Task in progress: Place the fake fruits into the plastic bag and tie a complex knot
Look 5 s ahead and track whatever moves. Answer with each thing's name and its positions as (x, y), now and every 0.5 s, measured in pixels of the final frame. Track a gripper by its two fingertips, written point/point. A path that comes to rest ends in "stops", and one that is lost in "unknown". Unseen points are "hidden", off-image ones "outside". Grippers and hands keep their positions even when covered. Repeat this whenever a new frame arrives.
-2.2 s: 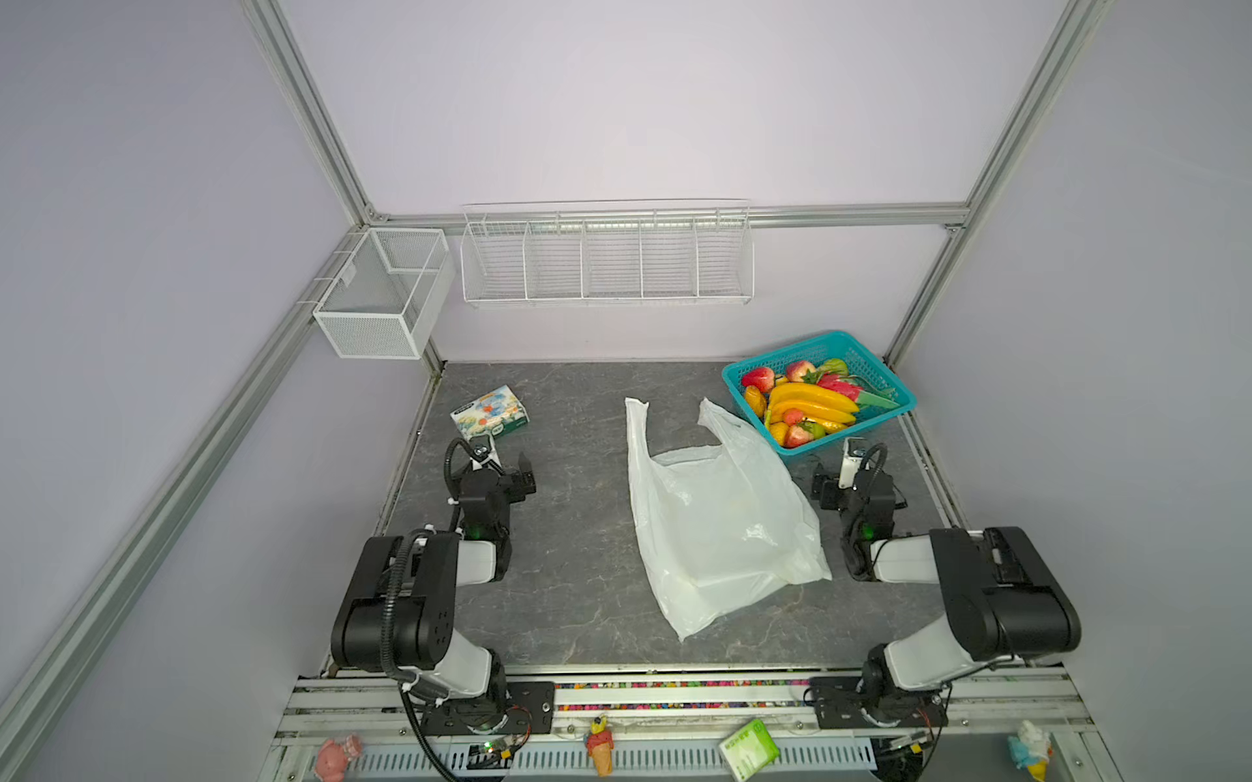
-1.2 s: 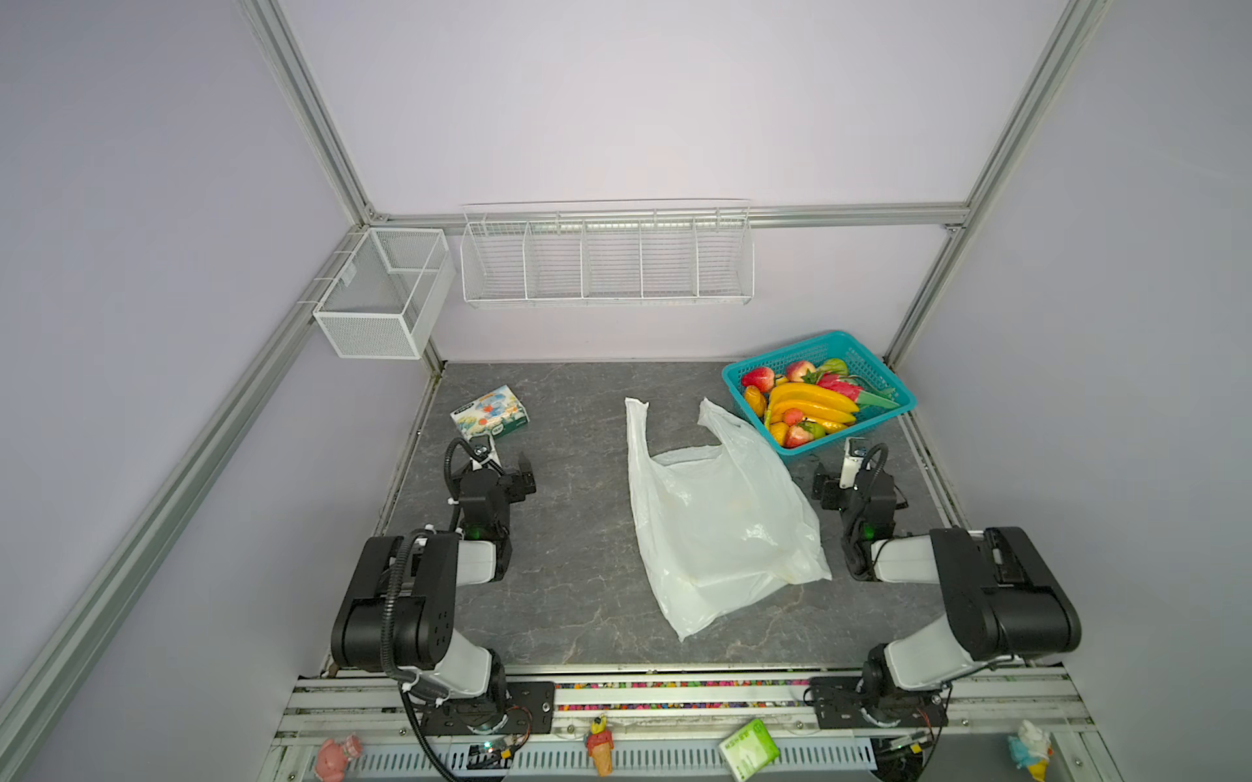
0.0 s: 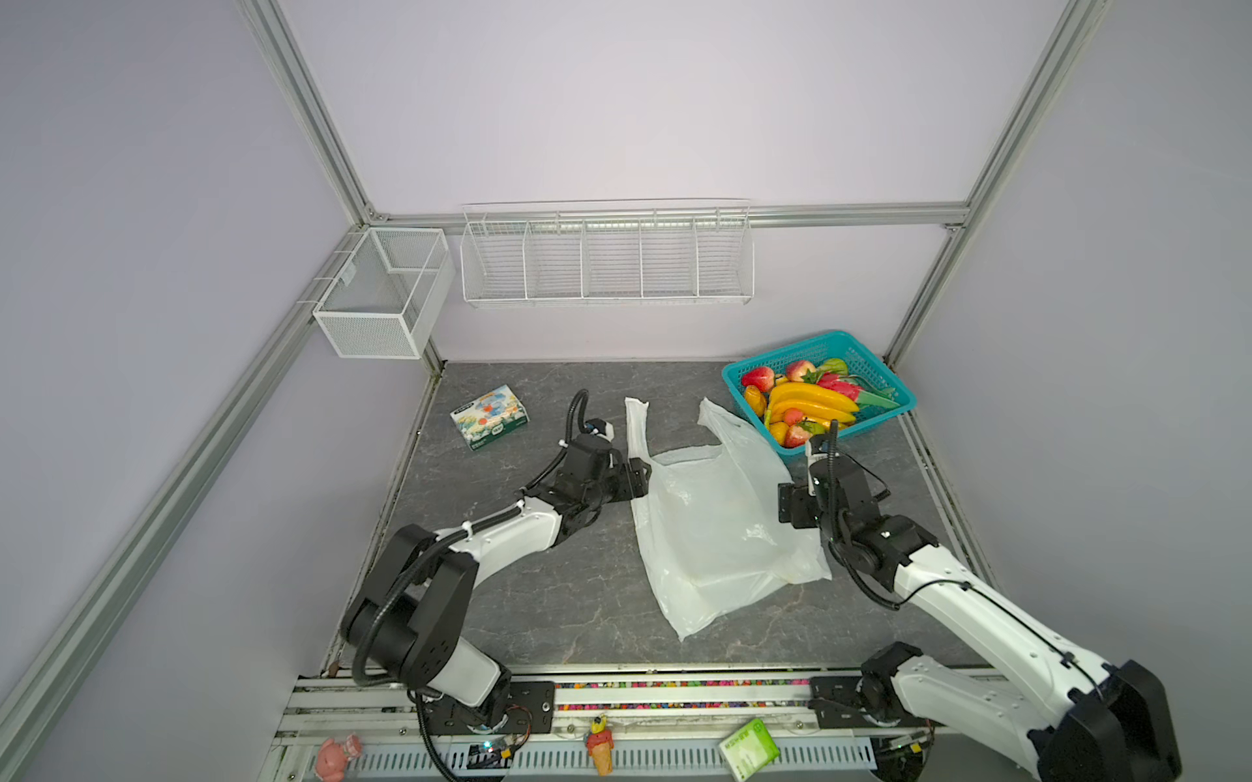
white plastic bag: (718, 520) (699, 480) (655, 405) (653, 422) (647, 433) (636, 434) (639, 439) (644, 431) (648, 434) stops
left gripper: (648, 463)/(646, 489) (635, 445)/(630, 456) (614, 385)/(604, 395) (601, 397)/(596, 411) (595, 387)/(592, 402) (601, 342)/(595, 358) (609, 363)/(610, 383) (668, 389)/(662, 413) (685, 369)/(681, 394) (679, 388)/(676, 412) (665, 400)/(662, 423)
right gripper: (780, 489)/(780, 518) (763, 461)/(767, 485) (741, 401)/(751, 416) (717, 403)/(726, 394) (696, 401)/(706, 383) (681, 393)/(696, 387) (677, 408)/(687, 407) (676, 401)/(681, 407) (679, 406)/(685, 412) (690, 408)/(696, 415) (705, 411)/(710, 427)

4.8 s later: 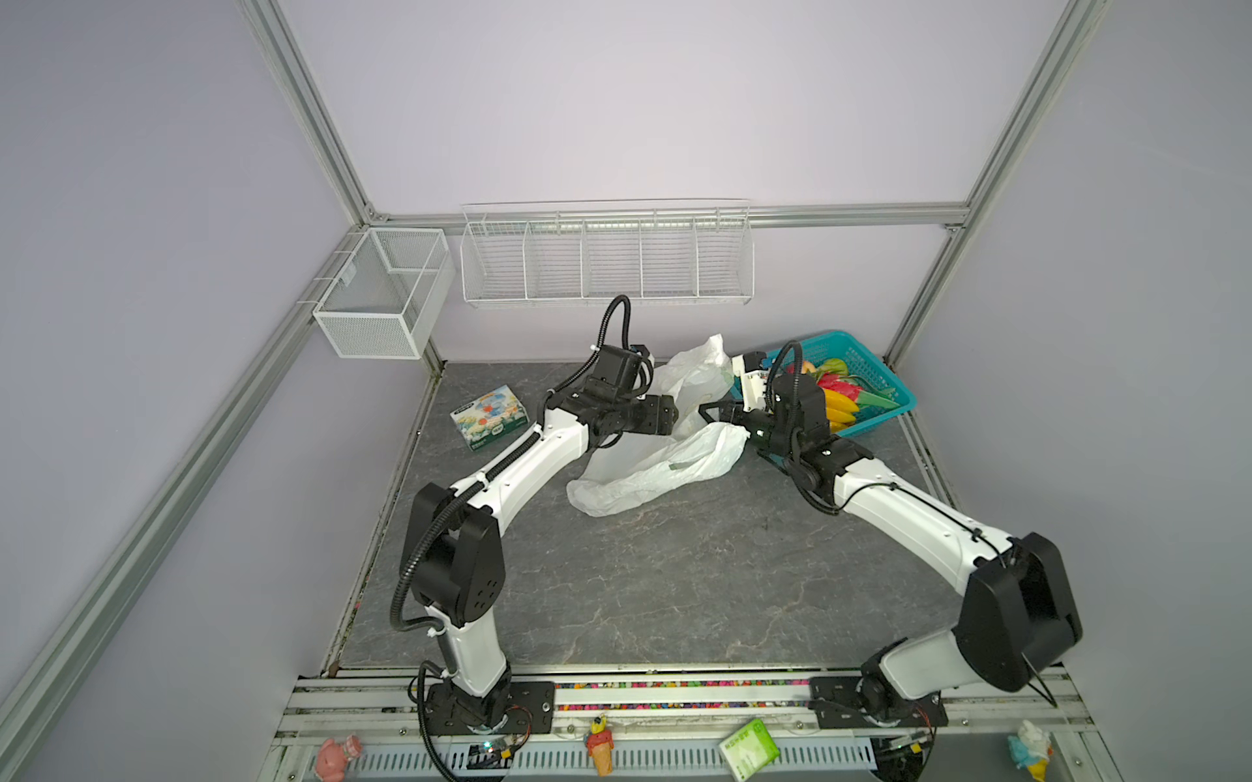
white plastic bag: (657, 440) (650, 434) (638, 438) (613, 458) (605, 459) (597, 459) (597, 458) (597, 457) (598, 457) (605, 454) (608, 452)
yellow banana bunch: (810, 405) (810, 405) (810, 405) (810, 405) (810, 405) (810, 405) (810, 405) (810, 405) (809, 399) (789, 399) (720, 493)
left gripper: (675, 403)/(673, 424) (650, 397)/(646, 422) (595, 383)/(591, 395) (610, 399)/(606, 407) stops
right gripper: (698, 409)/(704, 416) (716, 414)/(718, 442) (728, 444)/(738, 465) (690, 430)/(710, 453) (718, 428)/(737, 448) (761, 397)/(763, 420) (758, 400)/(766, 420) (757, 401)/(767, 420) (766, 400)/(773, 418) (783, 418)/(788, 438) (735, 512)/(745, 522)

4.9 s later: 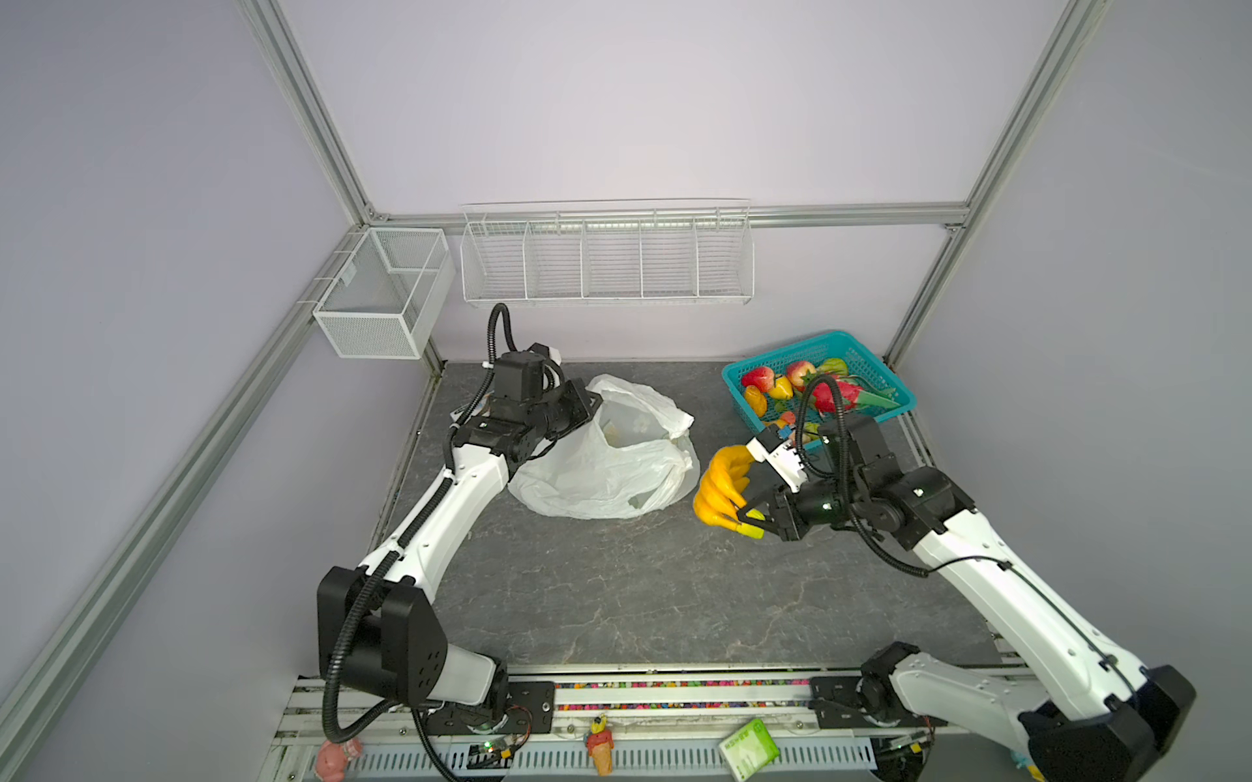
white plastic bag: (608, 454) (608, 444) (632, 461) (638, 452) (642, 448) stops
yellow banana bunch: (728, 493) (687, 493) (675, 454) (663, 436) (653, 442) (665, 452) stops
left gripper: (603, 399)/(599, 407) (608, 397)/(604, 405) (620, 397)/(616, 405) (632, 397)/(628, 405) (638, 403)/(634, 409) (612, 399)/(608, 405) (610, 399)/(606, 405) (601, 395)/(597, 403) stops
right gripper: (739, 512)/(749, 522) (716, 512)/(726, 520) (694, 469)/(702, 477) (683, 459)/(691, 471) (661, 448)/(669, 463) (689, 442)/(685, 469) (714, 454)/(739, 479) (789, 406)/(796, 431) (783, 408)/(791, 434) (774, 413)/(785, 439) (771, 417)/(786, 443)

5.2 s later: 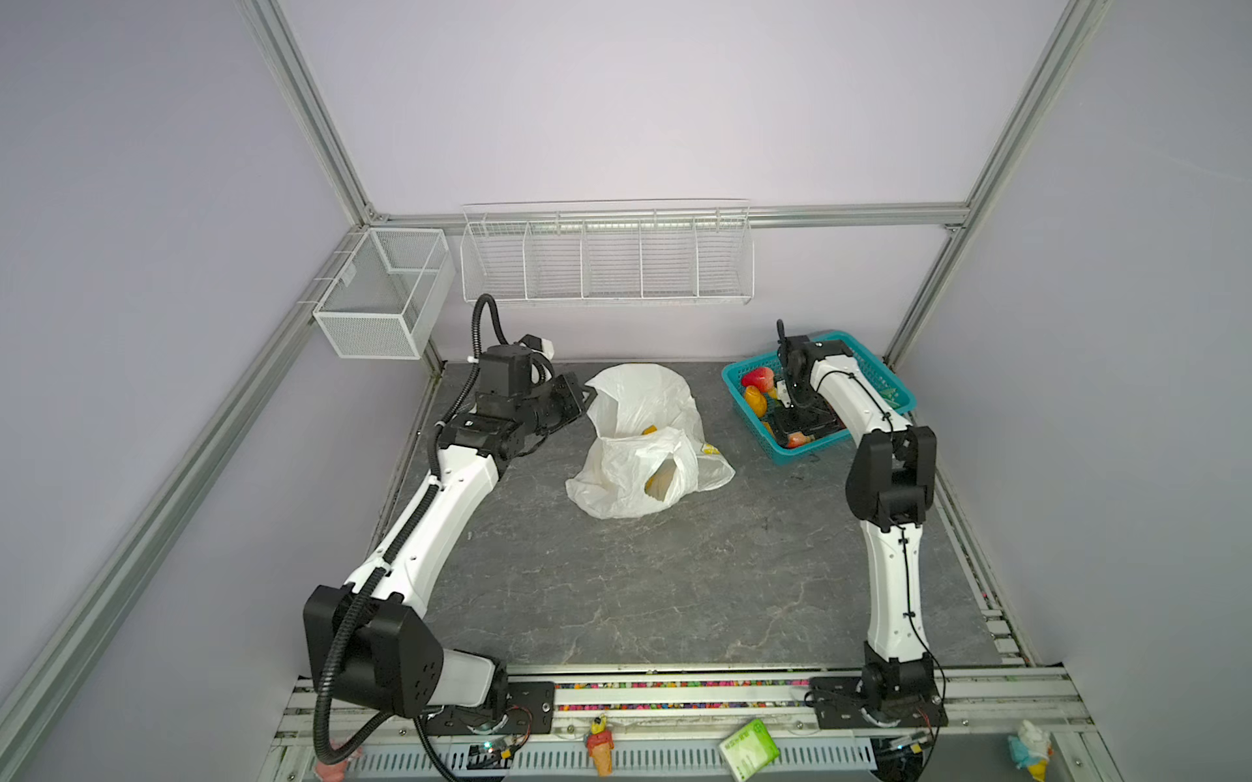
yellow banana bunch: (669, 459) (669, 459) (669, 459) (663, 458) (654, 456) (648, 454) (643, 455) (637, 452) (635, 442) (659, 454) (665, 457)
right gripper: (771, 418)/(786, 444) (772, 417)/(785, 441) (777, 409)/(786, 432) (736, 427)/(746, 449) (676, 454)/(688, 477) (645, 467)/(661, 491) (638, 474)/(656, 497) (638, 468)/(662, 489) (661, 459)/(674, 486) (735, 422)/(746, 450) (766, 384)/(767, 407)

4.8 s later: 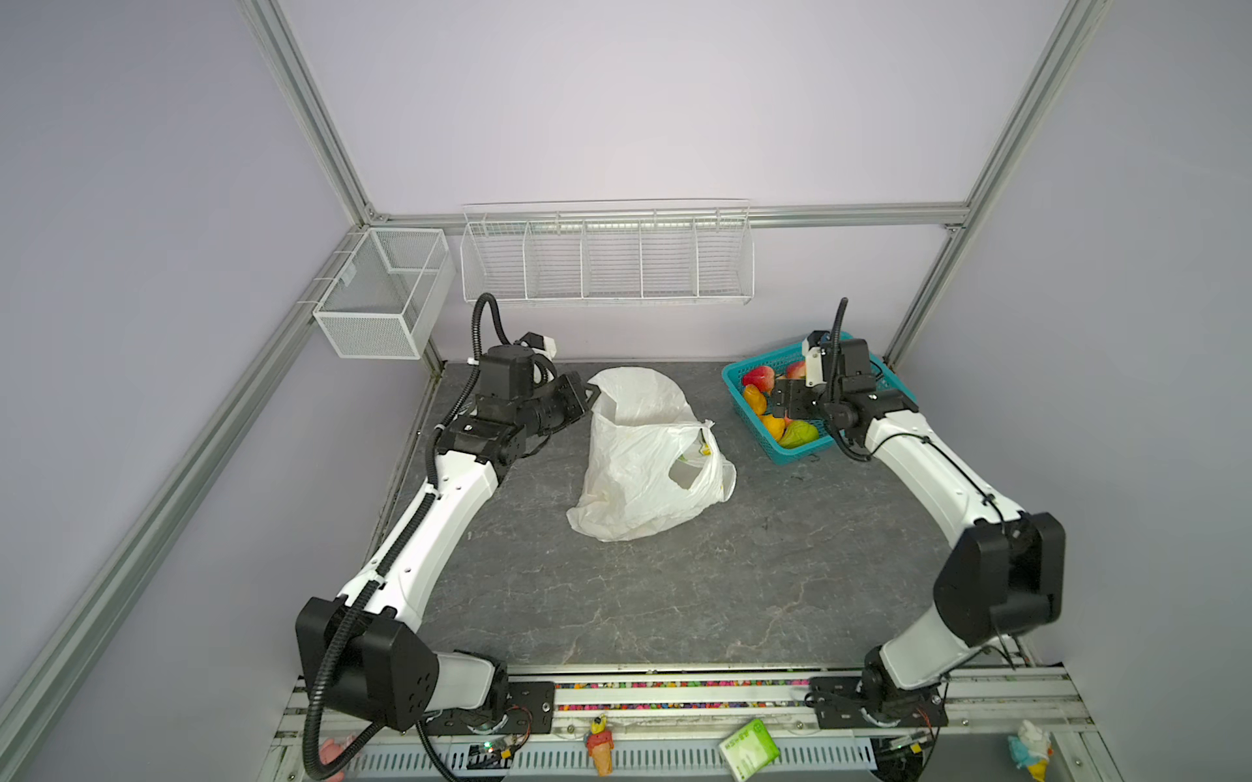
red peach-like fruit: (759, 379) (759, 379) (759, 379) (759, 379) (758, 379) (758, 379) (754, 383) (746, 394) (739, 404) (712, 438) (673, 488)
right gripper: (771, 391)/(771, 414) (758, 370)/(761, 392) (750, 367)/(756, 389) (749, 368)/(755, 389) (752, 367)/(758, 388) (755, 366)/(761, 388) (754, 369)/(761, 392) (745, 379)/(755, 403) (737, 389)/(750, 414) (709, 422)/(721, 445) (668, 470)/(676, 489)

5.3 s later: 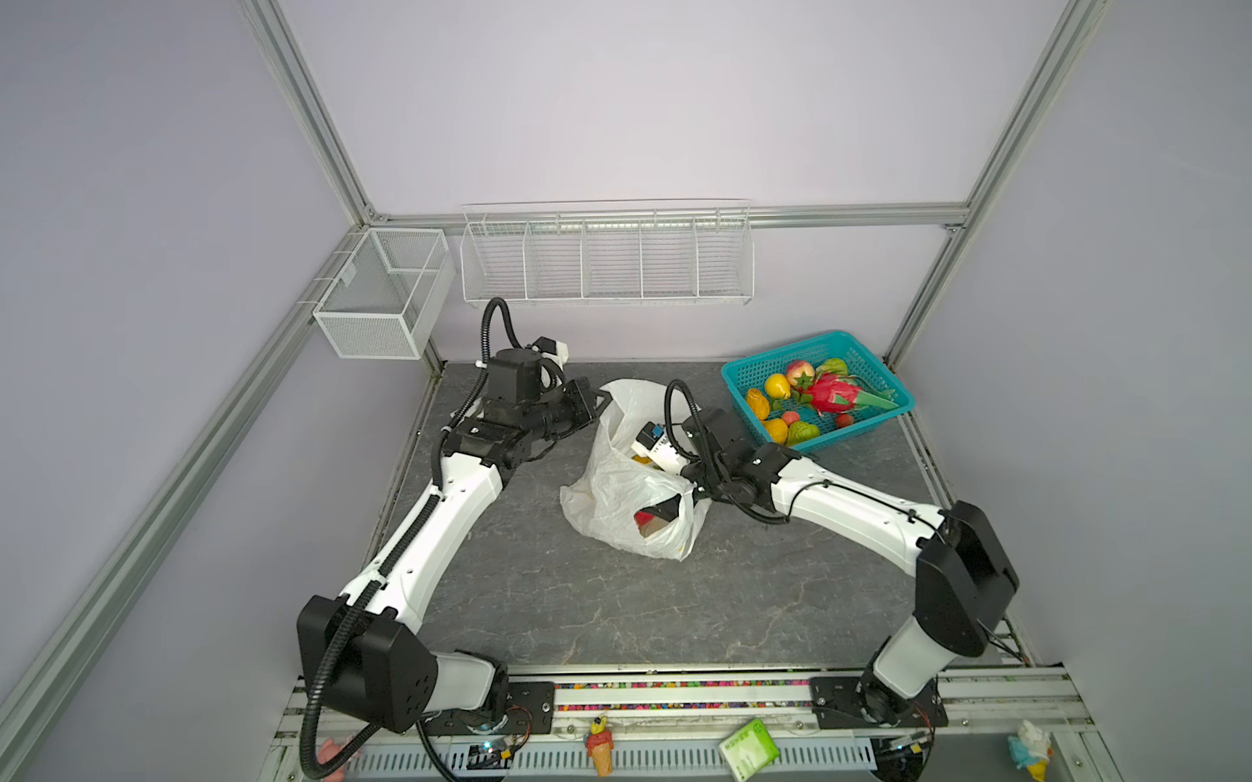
red peach-like fruit: (650, 518) hidden (691, 475) stops
right gripper: (644, 499)/(650, 516) (652, 489)/(666, 509) (672, 471)/(694, 491) (713, 442)/(730, 465) (761, 412)/(767, 438) (784, 398)/(788, 420) (781, 405)/(793, 422) (783, 424)/(807, 426) (786, 430)/(817, 425) (789, 416)/(818, 418) (792, 405)/(820, 413)

